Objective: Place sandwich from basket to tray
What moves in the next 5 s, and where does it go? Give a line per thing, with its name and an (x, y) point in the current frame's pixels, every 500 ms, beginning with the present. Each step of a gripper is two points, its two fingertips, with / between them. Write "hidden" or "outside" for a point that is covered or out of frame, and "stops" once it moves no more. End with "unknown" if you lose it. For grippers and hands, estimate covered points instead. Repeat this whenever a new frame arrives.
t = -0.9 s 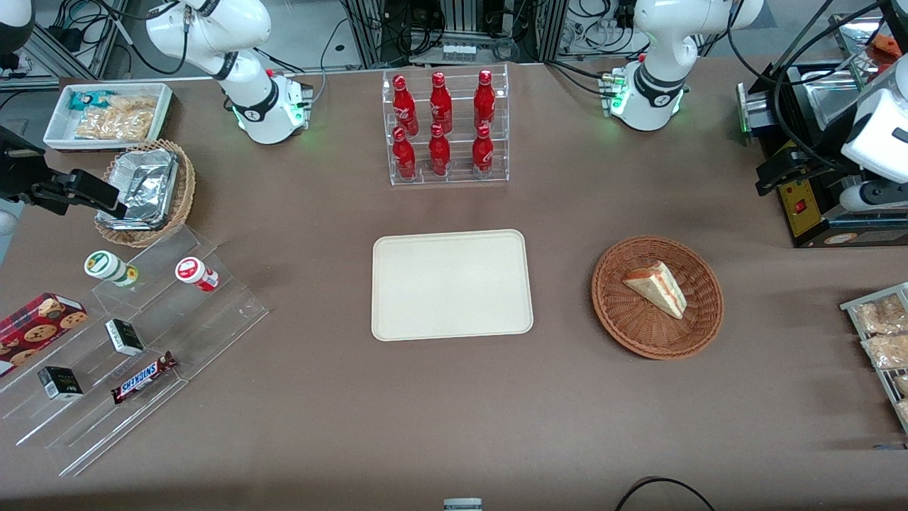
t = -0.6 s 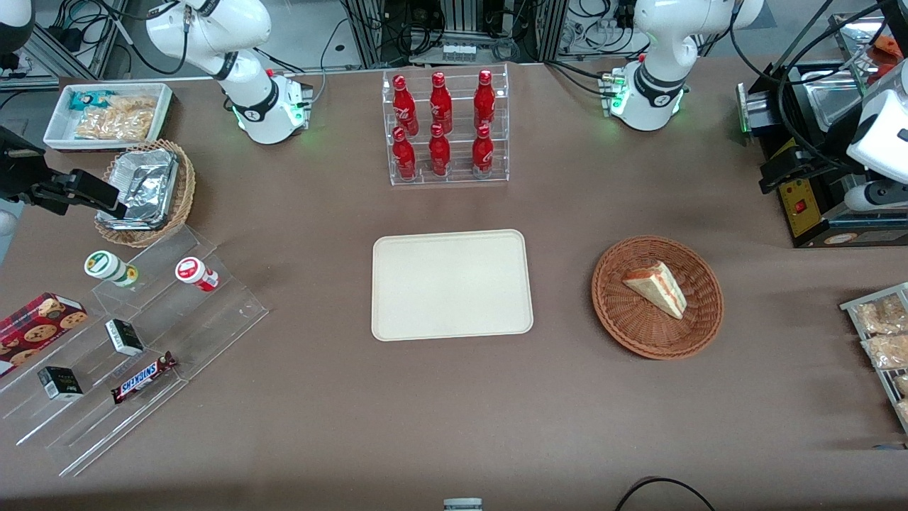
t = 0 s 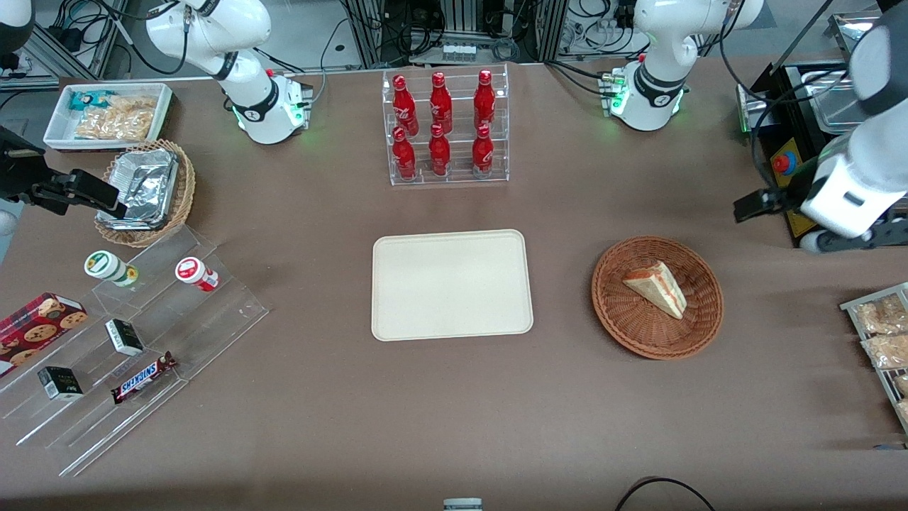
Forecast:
triangular sandwich: (657, 288) (657, 288) (657, 288) (657, 288) (657, 288) (659, 295) (652, 289) (586, 284) (492, 282) (451, 282) (447, 282)
gripper: (738, 217)/(791, 208) (689, 266)/(725, 245) (666, 275)/(686, 243) (656, 282)/(673, 250) (647, 287)/(662, 256) (650, 286)/(656, 273) (663, 281)/(666, 276) (569, 257)/(575, 252) (472, 262)/(478, 260) (444, 257)/(450, 255) (442, 264)/(451, 263)

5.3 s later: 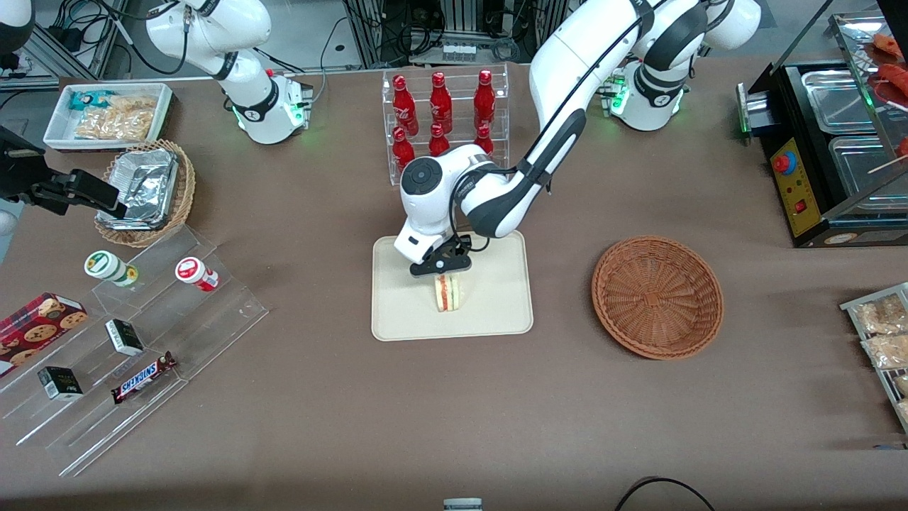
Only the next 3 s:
gripper: (435, 265)/(454, 262) (435, 274)/(475, 264) (512, 263)/(554, 241) (629, 222)/(675, 194) (723, 201)/(777, 183) (756, 182)/(812, 174) (747, 203)/(804, 200)

